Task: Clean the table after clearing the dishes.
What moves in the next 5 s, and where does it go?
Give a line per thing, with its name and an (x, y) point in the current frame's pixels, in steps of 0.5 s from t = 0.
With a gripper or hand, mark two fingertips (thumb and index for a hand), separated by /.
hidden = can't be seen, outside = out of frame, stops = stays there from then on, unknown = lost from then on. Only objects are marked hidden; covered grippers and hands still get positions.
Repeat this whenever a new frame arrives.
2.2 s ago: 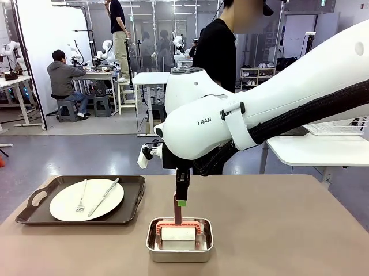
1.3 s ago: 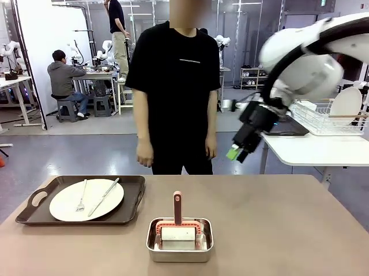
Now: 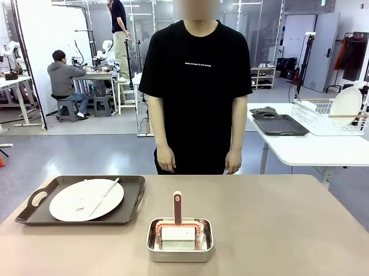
dark brown tray: (84, 200) (84, 200) (84, 200) (84, 200) (84, 200) (84, 200) (85, 200) (109, 190) (171, 169) (247, 143) (276, 123)
white plate: (86, 200) (86, 200) (86, 200) (86, 200) (86, 200) (86, 200) (87, 200) (110, 189) (171, 168) (246, 141) (275, 121)
silver fork: (82, 197) (82, 197) (82, 197) (82, 197) (82, 197) (82, 197) (83, 196) (106, 186) (166, 167) (245, 142) (275, 122)
silver knife: (104, 197) (104, 197) (104, 197) (104, 197) (104, 197) (104, 197) (104, 197) (125, 187) (180, 166) (250, 138) (273, 119)
hand on the left: (175, 167)/(173, 172) (156, 171)/(152, 175) (151, 171)/(147, 175) (146, 172)/(142, 175) (144, 173)/(140, 176) (90, 164)/(82, 170) (69, 172)/(58, 175) (84, 171)/(74, 172) (135, 158)/(129, 161) (210, 144)/(208, 149) (259, 132)/(253, 135)
hand on the right: (227, 168)/(228, 174) (214, 171)/(217, 175) (210, 171)/(213, 175) (205, 172)/(209, 175) (204, 172)/(207, 176) (168, 167)/(171, 174) (147, 175)/(152, 182) (159, 172)/(164, 177) (200, 153)/(206, 156) (243, 126)/(248, 127) (252, 112)/(254, 111)

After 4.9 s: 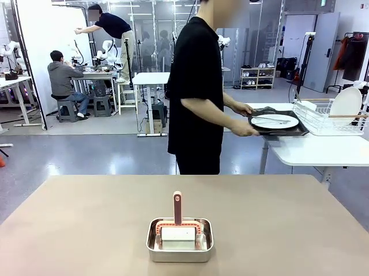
silver knife: (273, 119) (274, 119) (275, 120) (277, 120) (277, 120) (277, 120) (277, 120) (277, 120) (277, 120) (277, 120) (276, 102)
dark grey cloth: (264, 111) (264, 111) (264, 111) (264, 111) (264, 111) (264, 111) (264, 109) (268, 97) (270, 99) (272, 97) (275, 99)
hand on the left: (258, 132)/(252, 135) (264, 130)/(259, 133) (270, 129)/(265, 132) (268, 133)/(263, 137) (255, 142)/(248, 145) (245, 153)/(237, 155) (248, 155)/(239, 157) (262, 128)/(256, 132) (269, 102)/(266, 107) (273, 101)/(268, 106) (277, 99)/(274, 105)
hand on the right: (251, 112)/(254, 112) (252, 112)/(255, 111) (253, 112)/(256, 110) (254, 113)/(257, 111) (255, 109)/(259, 107) (257, 109)/(261, 107) (259, 109)/(263, 106) (259, 95)/(265, 91) (258, 94)/(264, 90) (265, 117)/(270, 118) (263, 101)/(269, 98)
robot's left gripper: outside outside (21, 141)/(15, 155) (89, 162)/(90, 152) (111, 191)/(118, 174) (108, 185)/(114, 168) (134, 184)/(140, 167) (157, 190)/(162, 174) (168, 191)/(171, 175) (170, 198)/(173, 182) (181, 205)/(182, 188)

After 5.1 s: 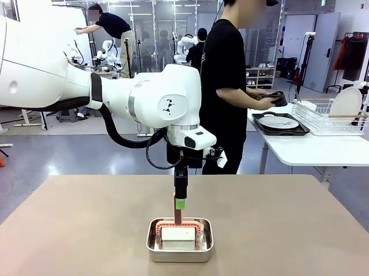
pink lint roller: (178, 225) (178, 225) (178, 225) (178, 225) (178, 225) (178, 225) (178, 225) (178, 225) (180, 214) (173, 195) (145, 187)
silver knife: (276, 98) (273, 92) (279, 94) (278, 90) (270, 88) (265, 87) (268, 86) (289, 78) (296, 89) (299, 97) (299, 100)
dark grey cloth: (275, 99) (272, 93) (287, 94) (280, 91) (268, 90) (260, 92) (258, 96) (258, 106) (261, 107) (264, 106) (268, 103)
hand on the left: (277, 98)/(275, 105) (274, 92)/(277, 98) (287, 93)/(289, 99) (282, 90)/(284, 98) (271, 90)/(272, 97) (264, 91)/(264, 98) (263, 96)/(261, 102) (262, 105)/(259, 111) (264, 106)/(261, 112) (267, 105)/(265, 111) (272, 103)/(270, 110)
hand on the right: (262, 98)/(269, 94) (257, 92)/(262, 90) (259, 94)/(265, 93) (260, 90)/(266, 88) (257, 87)/(264, 85) (259, 85)/(266, 83) (268, 83)/(274, 81) (283, 72)/(286, 67) (293, 79)/(296, 76) (295, 89)/(299, 88) (278, 109)/(283, 110)
robot's left gripper: (181, 208)/(182, 190) (178, 214)/(179, 195) (178, 218)/(179, 197) (178, 219)/(180, 199) (178, 216)/(179, 204) (178, 210)/(178, 210) (178, 212)/(178, 207) (178, 212)/(179, 207) (180, 207)/(180, 202) (178, 175)/(177, 171) (152, 157)/(149, 154)

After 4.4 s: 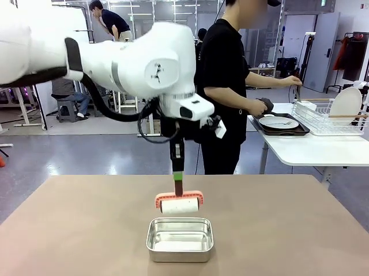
pink lint roller: (179, 196) (150, 189) (125, 187) (124, 196) (124, 196) (120, 195) (122, 195) (124, 199) (124, 204) (119, 205) (98, 206)
silver fork: (279, 123) (279, 123) (278, 123) (278, 106) (277, 93) (274, 91) (274, 89) (271, 88) (267, 87) (266, 86) (281, 84)
dark grey cloth: (263, 106) (267, 104) (270, 103) (275, 99) (278, 94) (283, 92) (287, 92) (278, 93) (263, 93) (259, 95) (264, 101)
hand on the left: (266, 106)/(264, 112) (271, 103)/(269, 110) (275, 102)/(273, 111) (276, 96)/(276, 107) (276, 91)/(278, 100) (280, 91)/(283, 97) (288, 91)/(289, 99) (281, 91)/(282, 97) (268, 90)/(270, 94) (266, 91)/(267, 96) (267, 97)/(269, 104)
hand on the right: (298, 85)/(302, 84) (282, 105)/(286, 106) (268, 121)/(273, 123) (266, 105)/(271, 104) (262, 93)/(268, 91) (260, 92)/(265, 90) (260, 90)/(266, 88) (259, 89)/(265, 87) (256, 87)/(261, 85) (261, 86)/(268, 84) (277, 79)/(282, 75)
robot's left gripper: (179, 181)/(179, 176) (163, 159)/(160, 156) (120, 169)/(115, 169) (116, 183)/(111, 183) (116, 183)/(110, 184) (105, 183)/(100, 184) (108, 180)/(104, 183) (110, 187)/(107, 190) (111, 191)/(108, 194) (105, 193)/(102, 197) (92, 194)/(88, 197)

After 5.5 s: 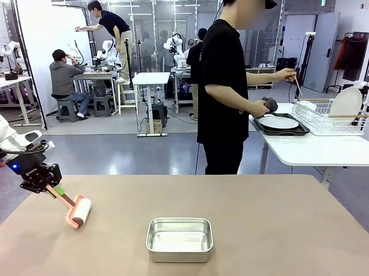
pink lint roller: (74, 208) (50, 209) (25, 211) (13, 201) (13, 182) (14, 172) (13, 174) (15, 170) (19, 160) (37, 153) (105, 156)
white plate: (278, 122) (278, 122) (278, 122) (279, 122) (280, 118) (278, 110) (273, 106) (271, 104) (272, 102) stops
silver fork: (298, 86) (299, 99) (299, 103) stops
dark grey cloth: (268, 106) (268, 108) (270, 108) (272, 107) (280, 103) (280, 100) (268, 106) (264, 108) (261, 105) stops
hand on the left: (266, 102)/(269, 110) (266, 103)/(268, 112) (275, 103)/(273, 115) (281, 102)/(276, 113) (286, 99)/(281, 107) (281, 97)/(281, 103) (270, 101)/(271, 107) (268, 103)/(267, 108) (266, 99)/(264, 105) (265, 96)/(262, 103) (266, 96)/(263, 102)
hand on the right: (292, 78)/(296, 73) (299, 88)/(303, 88) (268, 101)/(272, 105) (258, 111)/(259, 115) (261, 112)/(259, 115) (261, 103)/(259, 108) (255, 101)/(255, 105) stops
robot's left gripper: (62, 195)/(57, 198) (41, 195)/(35, 196) (18, 196)/(11, 196) (12, 194)/(5, 194) (7, 160)/outside (10, 156)/(2, 155) (10, 157)/(2, 156) (10, 157)/(2, 156) (10, 157)/(2, 156) (33, 128)/(27, 125) (111, 114)/(107, 110)

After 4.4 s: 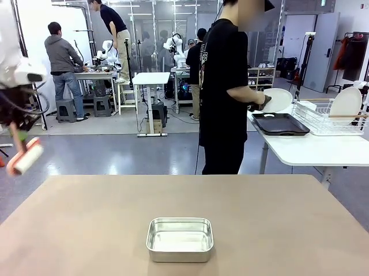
pink lint roller: (23, 152) (92, 155) (160, 158) (172, 176) (173, 179) (173, 203) (173, 213) (173, 219) (174, 222) stops
white plate: (273, 101) (274, 101) (274, 102) (273, 103) (297, 74) (325, 86) (333, 96) (337, 102) (338, 106) stops
dark grey cloth: (259, 102) (260, 103) (260, 104) (279, 110) (271, 113) (272, 112) (274, 106) (275, 99) (274, 95) (267, 94) (263, 101)
hand on the left: (265, 97)/(262, 103) (266, 96)/(263, 102) (266, 95)/(264, 102) (288, 105)/(285, 111) (279, 106)/(277, 112) (274, 104)/(274, 112) (275, 99)/(277, 109) (278, 94)/(280, 105) (277, 96)/(278, 106) (270, 107)/(268, 114) (258, 126)/(253, 130)
hand on the right: (254, 99)/(255, 104) (255, 100)/(255, 104) (255, 100)/(255, 105) (255, 99)/(256, 104) (279, 77)/(278, 74) (313, 77)/(317, 71) (302, 83)/(307, 79) (280, 89)/(284, 89) (266, 91)/(268, 94) (264, 90)/(262, 92) (261, 98)/(257, 100)
robot's left gripper: (21, 140)/(14, 138) (95, 108)/(91, 104) (153, 140)/(151, 136) (170, 162)/(169, 157) (171, 164)/(171, 159) (169, 186)/(169, 181) (170, 202)/(170, 197) (173, 210)/(173, 205) (174, 207)/(175, 202) (176, 209)/(177, 205) (177, 209)/(177, 205)

